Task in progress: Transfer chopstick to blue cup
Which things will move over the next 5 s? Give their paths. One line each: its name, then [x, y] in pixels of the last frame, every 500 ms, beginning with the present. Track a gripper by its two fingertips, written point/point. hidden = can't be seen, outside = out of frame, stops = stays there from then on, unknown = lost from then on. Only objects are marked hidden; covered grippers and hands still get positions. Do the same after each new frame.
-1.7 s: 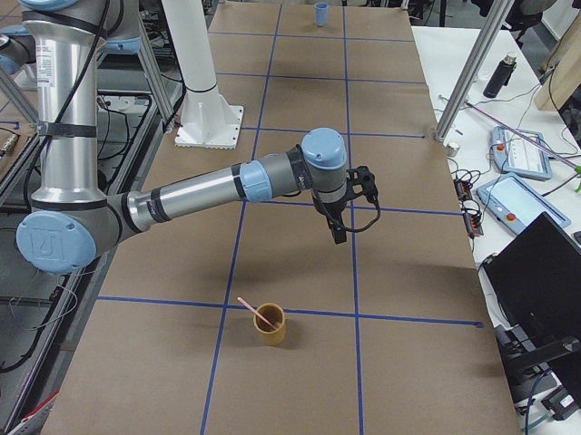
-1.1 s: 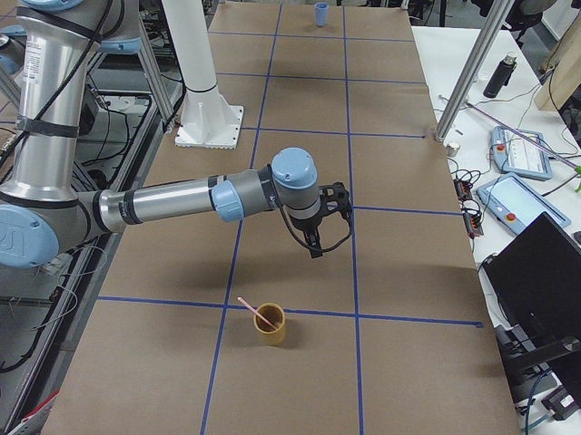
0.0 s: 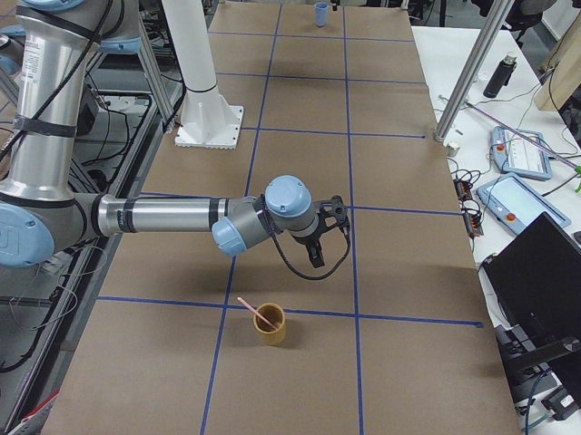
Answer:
robot's left gripper: [336, 9]/[334, 15] [338, 2]/[332, 10] outside/[318, 6] [317, 2]/[312, 9] [321, 1]/[316, 7] outside/[320, 6] [323, 0]/[321, 7] [322, 2]/[319, 8] [321, 4]/[318, 10] [321, 6]/[318, 12] [323, 9]/[323, 11]

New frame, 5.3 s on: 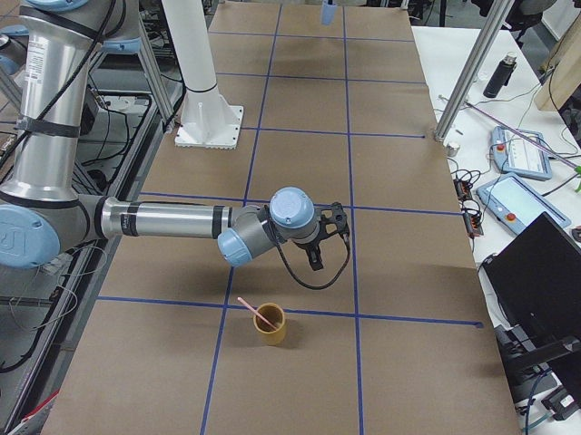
blue cup: [328, 13] [337, 25] [347, 36] [347, 64] [344, 96] [341, 119] stops
robot's left gripper: [328, 8]/[328, 9] [341, 2]/[341, 2] [348, 27]/[348, 28] [344, 76]/[344, 76] [344, 103]/[344, 103] [340, 110]/[340, 111] [338, 111]/[338, 114] [338, 82]/[340, 90] [339, 54]/[341, 62] [341, 45]/[341, 53] [341, 45]/[341, 52]
robot's right gripper: [310, 233]/[319, 262] [310, 231]/[319, 260] [313, 228]/[322, 257] [318, 222]/[326, 251] [320, 220]/[328, 248] [320, 219]/[328, 248] [320, 218]/[328, 247] [320, 218]/[328, 247] [321, 229]/[324, 258] [300, 267]/[301, 296] [277, 280]/[273, 310]

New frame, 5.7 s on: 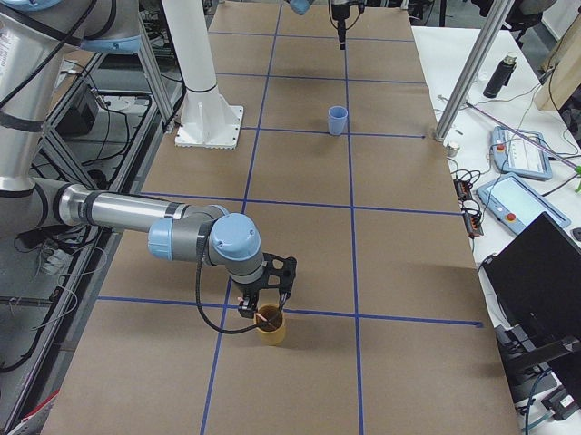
pink chopstick: [260, 315] [260, 315] [258, 315] [257, 315] [260, 315] [266, 313] [271, 304] [274, 288] [278, 272] [316, 219] [355, 165]
yellow cup: [270, 324] [270, 324] [270, 324] [270, 324] [271, 324] [278, 324] [283, 324] stops
robot's right gripper: [262, 281]/[255, 310] [255, 288]/[248, 315] [245, 294]/[239, 317] [243, 302]/[241, 309] [245, 301]/[244, 307] [252, 301]/[251, 305] [256, 296]/[255, 300] [252, 274]/[251, 278] [255, 254]/[254, 257] [298, 212]/[297, 215] [348, 150]/[348, 153]

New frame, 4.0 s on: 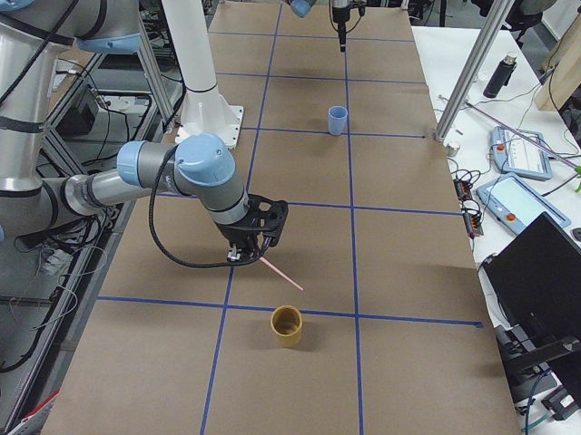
pink chopstick: [278, 271] [317, 217] [356, 163] [362, 126] [357, 97] [348, 95] [339, 95] [337, 100] [336, 105] [334, 110] [333, 115]
robot's right gripper: [256, 253]/[255, 256] [300, 210]/[299, 213] [349, 148]/[349, 151] [358, 106]/[358, 108] [348, 82]/[348, 84] [336, 79]/[336, 81] [334, 81]/[334, 83] [331, 84]/[331, 85] [331, 89]/[330, 90] [332, 93]/[331, 95] [333, 88]/[331, 100]

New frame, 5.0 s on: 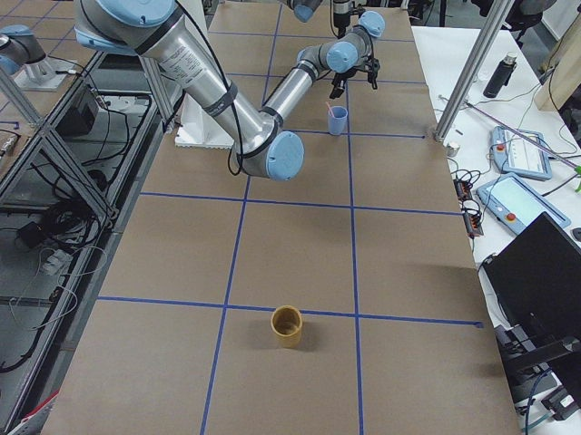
robot's left gripper: [341, 50]/[340, 58] [343, 48]/[342, 57] [347, 40]/[345, 49] [347, 27]/[344, 35] [348, 15]/[344, 21] [345, 14]/[342, 20] [344, 14]/[341, 20] [345, 12]/[342, 17] [347, 6]/[345, 12] outside/[345, 8] outside/[342, 6]
robot's right gripper: [333, 88]/[331, 99] [348, 93]/[346, 113] [361, 146]/[365, 170] [349, 212]/[357, 237] [336, 232]/[342, 260] [338, 232]/[345, 260] [338, 239]/[344, 267] [338, 243]/[345, 272] [342, 241]/[346, 269] [341, 241]/[345, 269] [339, 233]/[343, 261]

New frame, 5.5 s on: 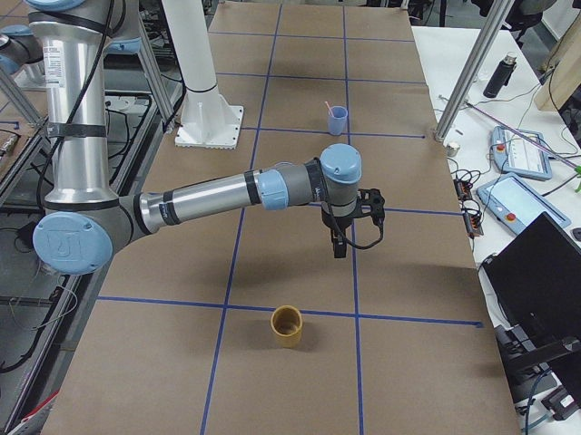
reacher tool with green handle: [521, 135] [521, 135] [521, 135] [521, 135] [521, 135] [521, 135] [529, 128] [546, 113] [563, 98] [521, 107] [454, 127]
robot's left gripper: outside/[339, 6] outside/[338, 5] outside/[332, 6] outside/[328, 6] stops

